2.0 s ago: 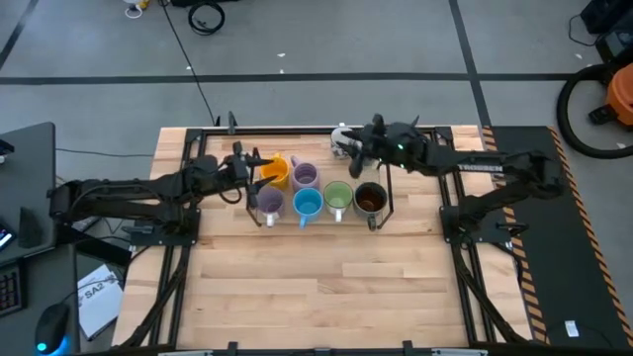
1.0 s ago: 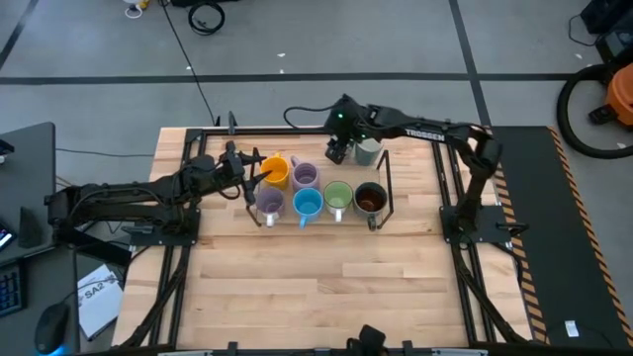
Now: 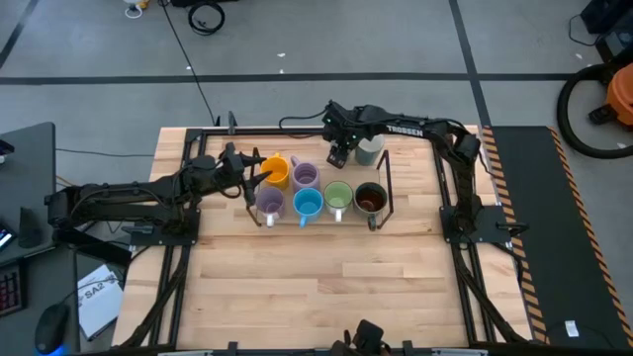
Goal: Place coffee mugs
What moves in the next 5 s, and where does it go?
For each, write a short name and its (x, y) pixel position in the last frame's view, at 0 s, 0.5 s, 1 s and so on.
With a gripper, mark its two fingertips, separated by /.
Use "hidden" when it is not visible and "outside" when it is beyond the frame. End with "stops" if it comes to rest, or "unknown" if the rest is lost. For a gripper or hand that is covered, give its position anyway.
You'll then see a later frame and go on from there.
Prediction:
patterned white mug with dark rim: hidden hidden hidden hidden hidden (337, 158) (337, 166) (337, 170) stops
robot's right gripper: (335, 155)/(341, 144) (336, 156)/(339, 149) (337, 155)/(338, 154) (339, 155)/(339, 153) (336, 151)/(336, 149) (333, 162)/(333, 159) (335, 175)/(335, 173) (335, 179)/(335, 176) (336, 181)/(335, 175) stops

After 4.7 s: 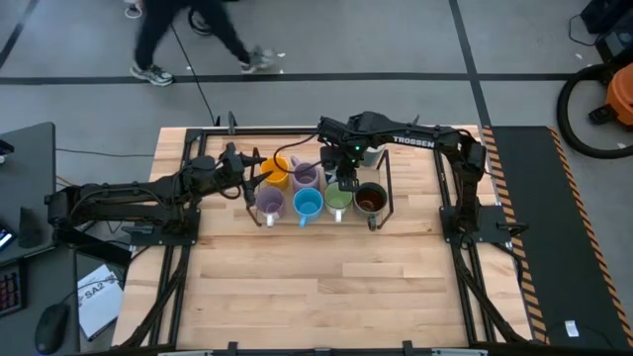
robot's right gripper: (339, 181)/(338, 173) (342, 183)/(341, 175) (343, 181)/(342, 172) (342, 177)/(342, 167) (337, 159)/(338, 149) (339, 162)/(341, 153) (324, 153)/(326, 143) (323, 155)/(324, 145) (327, 159)/(327, 150) (331, 156)/(331, 147) (338, 150)/(339, 141)

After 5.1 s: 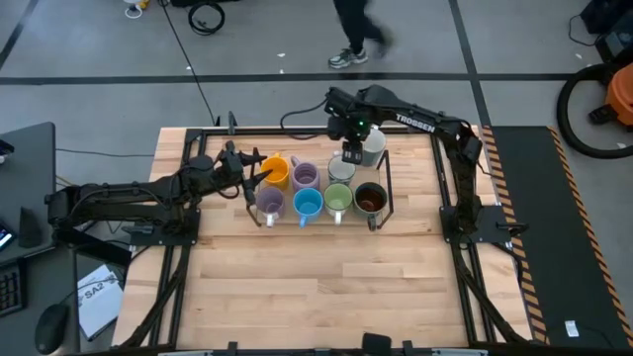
robot's right gripper: (346, 152)/(347, 142) (360, 162)/(362, 154) (355, 176)/(356, 170) (348, 178)/(349, 171) (346, 178)/(346, 171) (352, 157)/(354, 150) (360, 151)/(364, 140) (362, 152)/(368, 139) (362, 155)/(367, 145) (363, 152)/(364, 148) (358, 153)/(358, 151)

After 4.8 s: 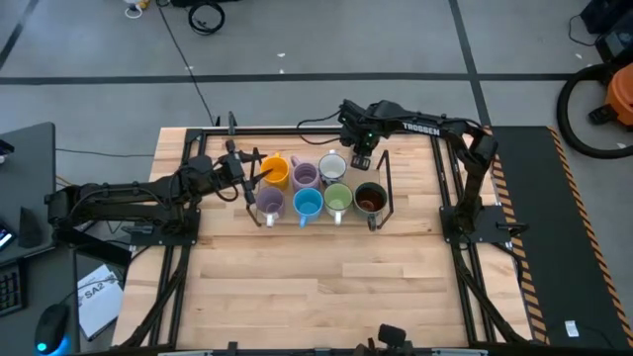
tall pale grey-green mug: (367, 139) hidden hidden (361, 168) stops
robot's right gripper: (360, 152)/(361, 151) (355, 155)/(355, 152) (354, 165)/(354, 162) (359, 172)/(360, 170) (359, 178)/(360, 176) (360, 181)/(361, 178) (361, 183)/(362, 176) (361, 182)/(362, 175) (361, 176)/(361, 169) (364, 171)/(365, 165) (364, 180)/(365, 174)

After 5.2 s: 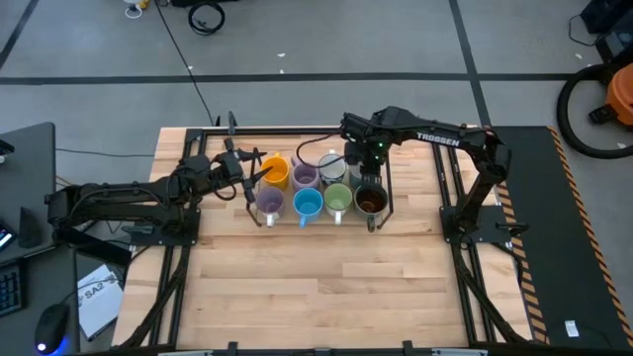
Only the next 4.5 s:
robot's left gripper: (268, 153)/(274, 166) (265, 160)/(269, 173) (260, 166)/(263, 179) (245, 171)/(248, 183) (244, 175)/(246, 187) stops
robot's right gripper: (365, 179)/(365, 173) (363, 163)/(364, 157) (371, 155)/(373, 148) (386, 155)/(389, 149) (390, 163)/(392, 158) (398, 167)/(399, 163) (395, 172)/(396, 168) stops

